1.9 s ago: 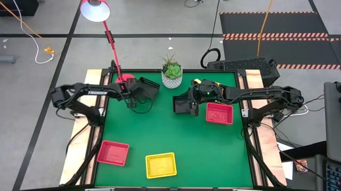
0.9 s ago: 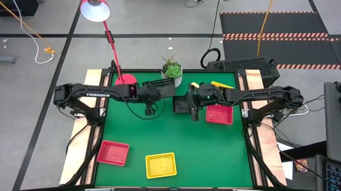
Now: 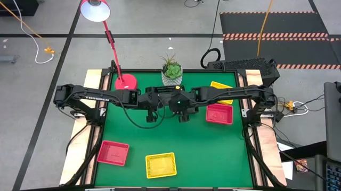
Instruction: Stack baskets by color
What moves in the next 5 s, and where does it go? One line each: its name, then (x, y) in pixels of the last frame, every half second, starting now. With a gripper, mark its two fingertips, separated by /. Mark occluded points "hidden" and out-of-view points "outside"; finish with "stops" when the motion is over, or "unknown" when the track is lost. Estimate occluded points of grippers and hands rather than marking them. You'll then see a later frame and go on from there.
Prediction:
black plastic basket: (172, 94) (172, 94) (180, 97) (186, 99) (186, 102) (186, 104) stops
yellow plastic basket: (161, 165) (161, 165) (161, 165) (161, 165) (161, 165) (161, 165) (161, 165) (161, 165) (161, 165) (163, 161) (173, 138)
robot's left gripper: (160, 105)/(160, 105) (162, 102)/(163, 106) (156, 94)/(158, 102) (159, 90)/(162, 99) (160, 92)/(162, 99) (157, 93)/(159, 100) (159, 101)/(160, 108) (157, 109)/(159, 118) (155, 118)/(156, 126) (150, 125)/(152, 134) (150, 123)/(152, 132)
robot's right gripper: (174, 108)/(173, 102) (179, 103)/(179, 103) (190, 105)/(190, 105) (192, 107)/(192, 107) (191, 109)/(191, 109) (188, 112)/(189, 108) (187, 126)/(187, 118) (175, 151)/(174, 143) (168, 158)/(167, 149) (169, 156)/(168, 149) (172, 145)/(172, 145)

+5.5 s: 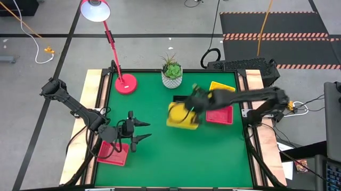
yellow plastic basket: (183, 116) (205, 100) (219, 92) stops
pink plastic basket: (113, 153) (113, 153) (113, 153) (113, 153) (113, 153) (113, 153) (116, 152) (131, 147) (145, 143) (158, 139) (162, 139)
robot's left gripper: (150, 125)/(152, 134) (150, 125)/(151, 135) (150, 125)/(151, 134) (150, 124)/(152, 133) (149, 128)/(150, 137) (134, 134)/(136, 142) (116, 138)/(116, 147) (115, 139)/(115, 146) (138, 139)/(138, 139) (157, 130)/(157, 131) (169, 125)/(170, 130)
robot's right gripper: (192, 105)/(192, 105) (221, 80)/(221, 80) (229, 85)/(229, 85) (227, 86)/(228, 84) (226, 83)/(230, 77) (212, 100)/(215, 94) (194, 116)/(196, 109) (189, 125)/(190, 117) stops

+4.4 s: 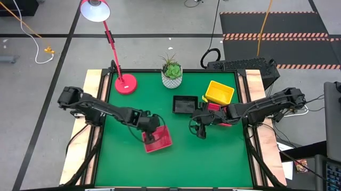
pink plastic basket: (157, 139) (161, 139) (165, 139) (168, 139) (169, 138) (180, 130) (210, 110) (218, 112) (216, 117) stops
robot's left gripper: (154, 130)/(154, 130) (169, 127)/(170, 130) (160, 119)/(162, 125) (154, 121)/(155, 125) stops
robot's right gripper: (189, 125)/(189, 117) (189, 125)/(190, 117) (186, 137)/(185, 128) (175, 154)/(174, 145) (175, 150)/(174, 142) (181, 138)/(181, 138) (213, 119)/(213, 119) (220, 121)/(220, 121) (215, 125)/(216, 121) (216, 127)/(218, 120) (212, 126)/(215, 119)

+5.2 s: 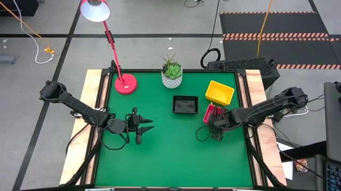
black plastic basket: (185, 105) (185, 105) (185, 105) (185, 105) (185, 105) (185, 105) (185, 105) (187, 95) (188, 87) (189, 84) (191, 80)
black plastic basket: (185, 105) (185, 105) (185, 105) (185, 105) (185, 105) (185, 105) (185, 105) (187, 96) (188, 88) (189, 85) (191, 81)
yellow plastic basket: (220, 93) (220, 93) (221, 88) (222, 81) (222, 77) stops
yellow plastic basket: (220, 93) (220, 93) (221, 89) (222, 82) (222, 79) stops
pink plastic basket: (217, 118) (217, 118) (219, 107) (222, 98) (224, 94) stops
pink plastic basket: (217, 118) (217, 118) (219, 108) (222, 99) (224, 95) stops
robot's right gripper: (213, 129)/(215, 122) (212, 127)/(214, 120) (217, 118)/(219, 111) (220, 106)/(223, 101) (221, 104)/(225, 100) (193, 126)/(194, 120) (176, 128)/(176, 122) (178, 111)/(179, 107) (190, 98)/(191, 96) (174, 111)/(175, 108) (191, 94)/(193, 92)

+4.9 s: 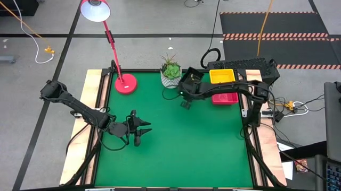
robot's left gripper: (151, 125)/(152, 129) (150, 129)/(150, 133) (149, 127)/(150, 132) (144, 114)/(144, 114) (138, 115)/(138, 115) (138, 115)/(138, 115) (137, 115)/(137, 115) (135, 114)/(135, 114) stops
robot's right gripper: (184, 95)/(186, 92) (197, 88)/(198, 86) (188, 103)/(189, 100) (200, 103)/(200, 102) (206, 107)/(206, 107) (207, 110)/(207, 110) (211, 108)/(211, 108) (214, 105)/(214, 105) stops

